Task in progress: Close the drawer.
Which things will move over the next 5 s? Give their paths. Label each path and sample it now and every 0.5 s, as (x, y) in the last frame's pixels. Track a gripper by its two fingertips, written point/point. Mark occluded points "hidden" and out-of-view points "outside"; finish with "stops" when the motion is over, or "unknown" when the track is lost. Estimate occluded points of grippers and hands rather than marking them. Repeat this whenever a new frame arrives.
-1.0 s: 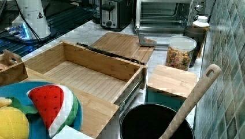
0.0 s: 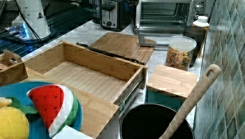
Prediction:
wooden drawer with black handle: (87, 77) (87, 77) (87, 77) (87, 77) (86, 78) (85, 79) (84, 80) (60, 103) (45, 117) stops
black robot gripper: (131, 6)/(134, 6) (131, 33)/(134, 33) (123, 44)/(126, 45) (115, 56)/(118, 56) (114, 59)/(116, 60) (114, 60)/(116, 61) (114, 62)/(116, 63) (90, 79)/(94, 80) (77, 89)/(80, 91) stops

